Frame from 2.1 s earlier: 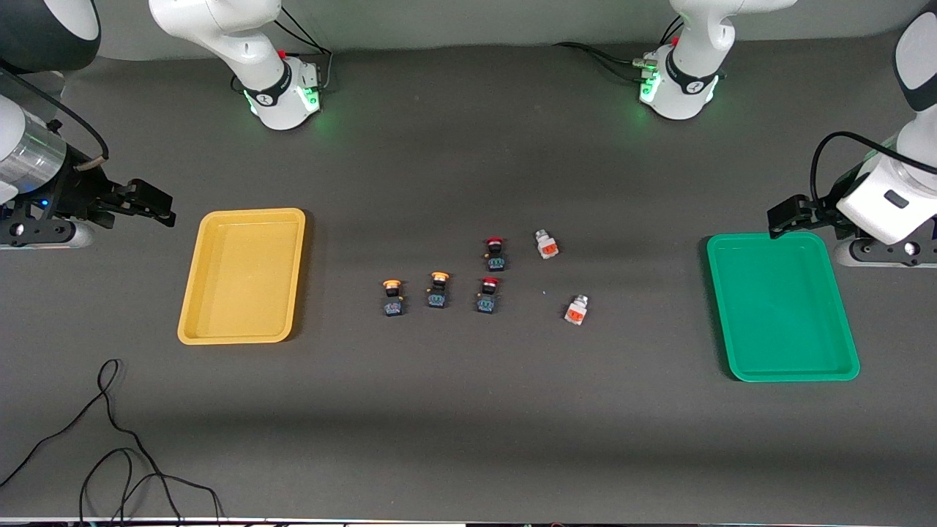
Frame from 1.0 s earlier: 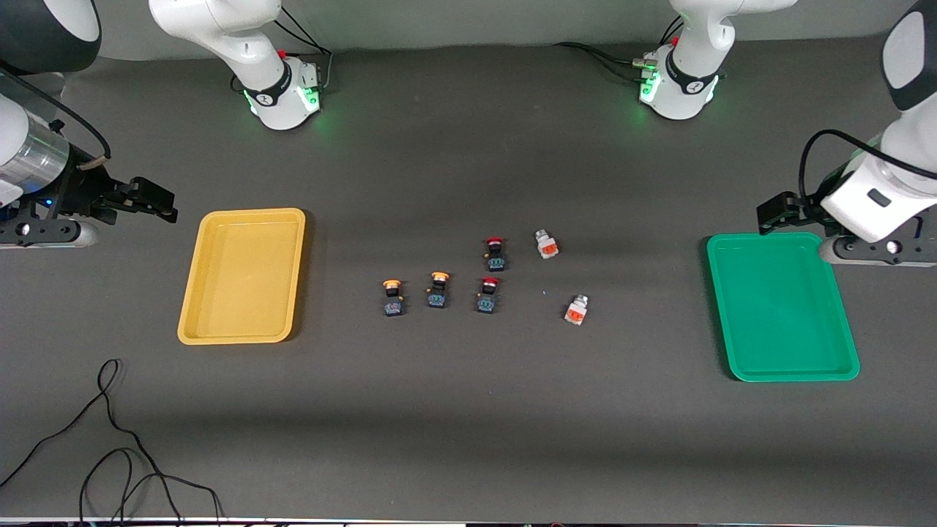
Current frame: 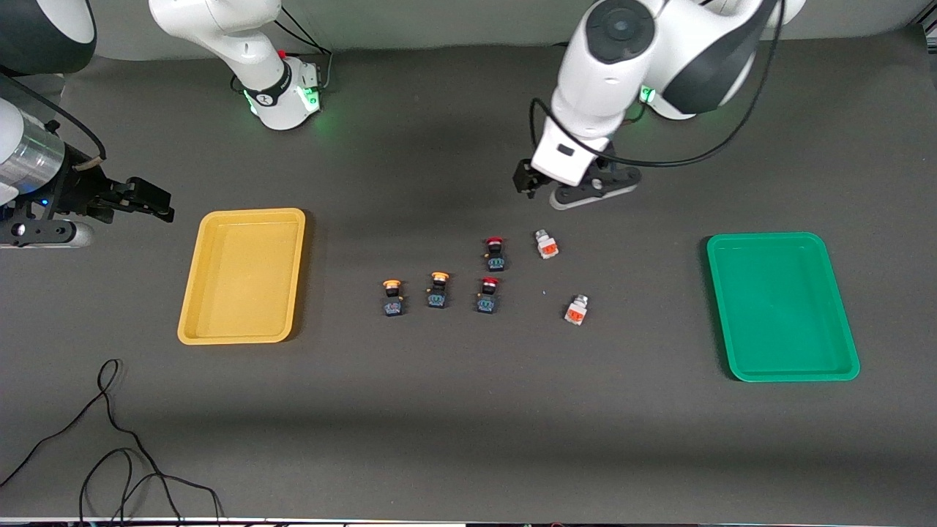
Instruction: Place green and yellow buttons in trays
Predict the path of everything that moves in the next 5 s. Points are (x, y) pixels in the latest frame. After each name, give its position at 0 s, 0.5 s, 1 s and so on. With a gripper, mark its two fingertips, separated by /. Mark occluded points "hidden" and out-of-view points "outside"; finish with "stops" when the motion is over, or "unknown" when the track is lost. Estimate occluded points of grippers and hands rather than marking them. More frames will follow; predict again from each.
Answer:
white and orange green-capped button: (546, 244) hidden hidden hidden hidden hidden (608, 231) (704, 229) (761, 264) (764, 290) (753, 302)
yellow-capped black button: (392, 297) (392, 297) (392, 297) (392, 297) (392, 297) (392, 297) (392, 297) (393, 297) (395, 297) (380, 283) (329, 268)
robot's left gripper: (531, 194)/(578, 181) (530, 219)/(571, 203) (534, 236)/(571, 223) (534, 250)/(568, 237) (538, 251)/(556, 244) (541, 253)/(556, 247) (604, 224)/(623, 215) (727, 236)/(749, 233) (783, 267)/(804, 265) (756, 302)/(774, 301) (745, 308)/(768, 306)
robot's right gripper: (115, 218)/(170, 217) (114, 218)/(170, 217) (114, 218)/(170, 217) (144, 218)/(197, 215) (228, 228)/(280, 228) (295, 260)/(341, 261) (342, 285)/(383, 284) (359, 306)/(397, 304) (374, 310)/(406, 309) (380, 307)/(396, 306) (304, 270)/(323, 272)

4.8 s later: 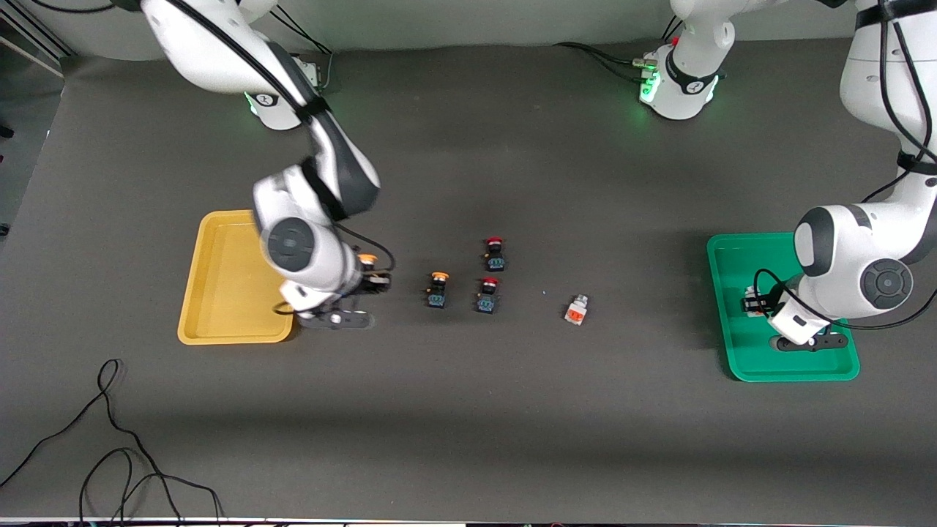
yellow-capped black button: (367, 272) (284, 264) (201, 256) (196, 262) (219, 274) (224, 276) (226, 278) (227, 278) hidden hidden (227, 278)
robot's left gripper: (747, 307)/(764, 305) (744, 310)/(783, 305) (799, 298)/(849, 296) (767, 280)/(823, 290) (634, 278)/(680, 300) (582, 284)/(623, 307) (574, 310)/(612, 328) (555, 309)/(591, 325) (563, 312)/(582, 321) (586, 318)/(603, 324) (641, 275)/(664, 277)
robot's right gripper: (355, 288)/(373, 288) (236, 262)/(256, 264) (179, 266)/(198, 266) (187, 280)/(204, 279) (218, 286)/(232, 284) (218, 287)/(233, 285) (209, 289)/(242, 284) (195, 278)/(229, 273) (234, 274)/(272, 275) (319, 272)/(360, 284) (390, 284)/(430, 297)

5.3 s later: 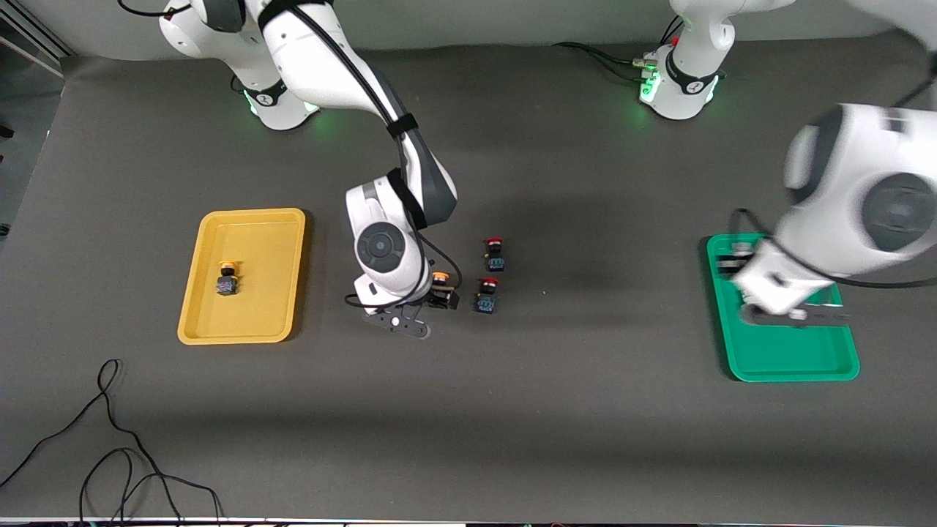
white and orange green-capped button: (741, 256) (872, 245) (844, 276) (813, 295) (810, 298) stops
yellow-capped black button: (438, 288) hidden hidden (433, 288) (340, 281) (245, 274) (230, 277) (249, 283) (265, 289) stops
robot's left gripper: (727, 274)/(751, 274) (867, 260)/(892, 259) (835, 289)/(855, 289) (808, 305)/(825, 305) (797, 305)/(831, 305) (849, 279)/(903, 281) (884, 197)/outside (848, 197)/(922, 201) (832, 198)/(904, 202) (798, 203)/(863, 208) (787, 208)/(849, 211)
robot's right gripper: (406, 292)/(444, 304) (416, 293)/(452, 302) (425, 291)/(452, 298) (416, 293)/(434, 298) (326, 275)/(346, 280) (219, 274)/(241, 273) (206, 294)/(226, 291) (239, 292)/(256, 290) (255, 292)/(272, 290) (246, 294)/(276, 291) (180, 286)/(220, 282)

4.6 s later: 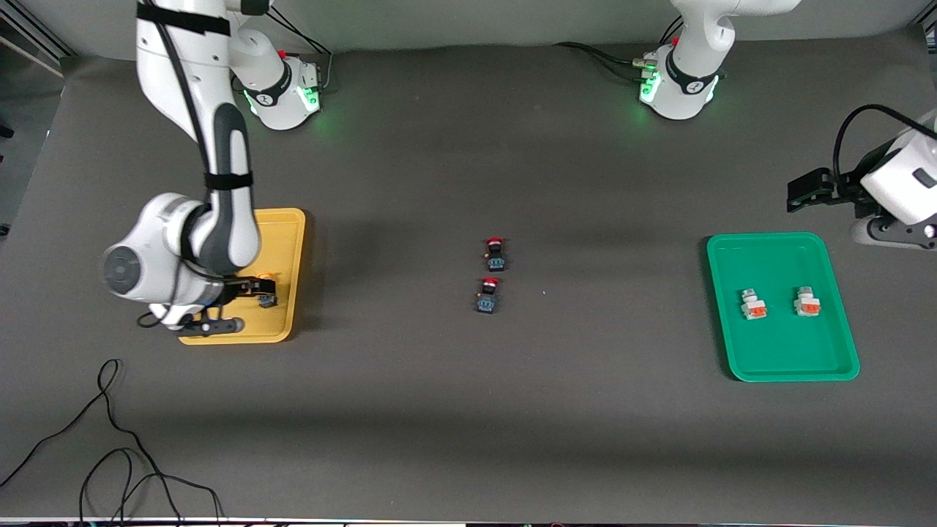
robot's right gripper: (235, 294)/(270, 291) (164, 281)/(206, 277) (106, 251)/(158, 249) (81, 240)/(138, 238) (78, 239)/(135, 238) (86, 248)/(142, 245) (70, 265)/(124, 261) (73, 263)/(126, 259) (93, 249)/(150, 246) (90, 244)/(146, 242) (99, 226)/(153, 224)

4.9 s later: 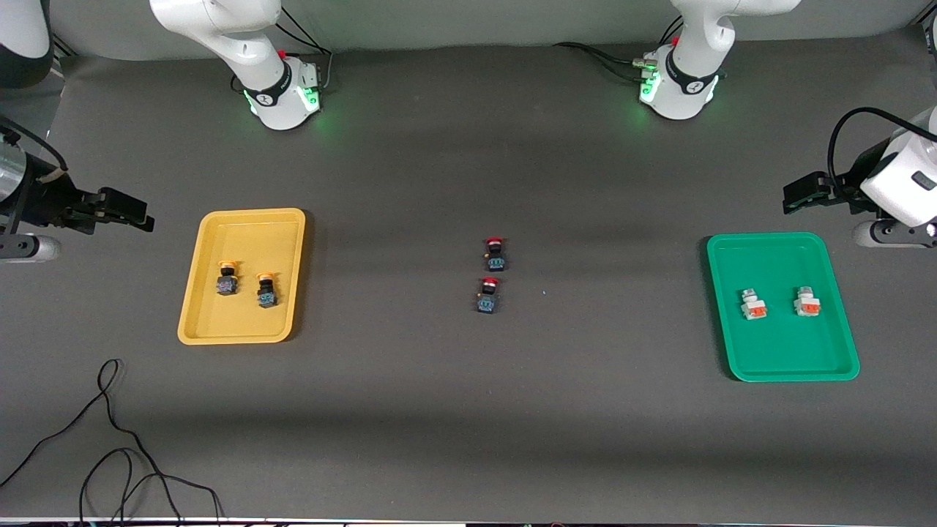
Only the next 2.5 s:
robot's right gripper: (96, 229)/(151, 226) (114, 222)/(167, 219) (113, 231)/(169, 227) stops

